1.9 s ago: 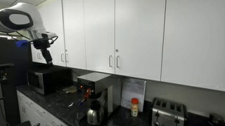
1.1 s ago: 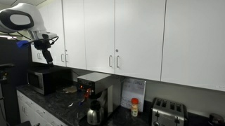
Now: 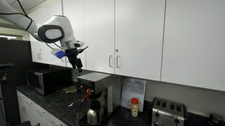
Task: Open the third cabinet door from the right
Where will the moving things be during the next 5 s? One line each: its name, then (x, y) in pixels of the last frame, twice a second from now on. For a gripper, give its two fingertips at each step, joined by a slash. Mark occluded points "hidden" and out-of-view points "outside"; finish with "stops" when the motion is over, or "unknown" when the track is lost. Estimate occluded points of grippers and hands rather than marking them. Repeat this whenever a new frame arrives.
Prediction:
gripper: (80, 72)/(75, 68) (92, 66)/(85, 63) (99, 63)/(91, 62) (98, 63)/(91, 62) (100, 62)/(93, 60) (108, 59)/(100, 58) (114, 58)/(106, 57) (117, 59)/(109, 58) (118, 59)/(110, 58) (120, 60)/(112, 59) (121, 61)/(113, 60)

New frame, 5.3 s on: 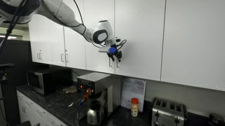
white cabinet door with metal handle: (139, 39) (139, 39) (139, 39) (139, 39) (138, 39) (137, 39) (136, 39) (136, 40) (135, 40) stops
gripper: (120, 62)/(114, 61) (118, 61)/(117, 61) (118, 61)/(117, 61) (117, 61)/(117, 61) (116, 62)/(115, 62) (115, 62)/(114, 62) (114, 63)/(113, 63) (113, 63)/(112, 63) (113, 64)/(111, 64) (113, 66)/(112, 66) (115, 67)/(114, 67)

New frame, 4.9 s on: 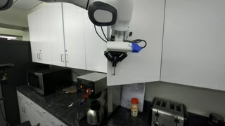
gripper: (115, 67)/(113, 67) (116, 67)/(115, 67) (116, 67)/(113, 66) (112, 53)/(102, 50) (112, 49)/(98, 44) (114, 48)/(99, 42) (114, 48)/(99, 42) (114, 48)/(100, 42) (115, 45)/(98, 41) (103, 36)/(83, 34) (87, 34)/(67, 31)

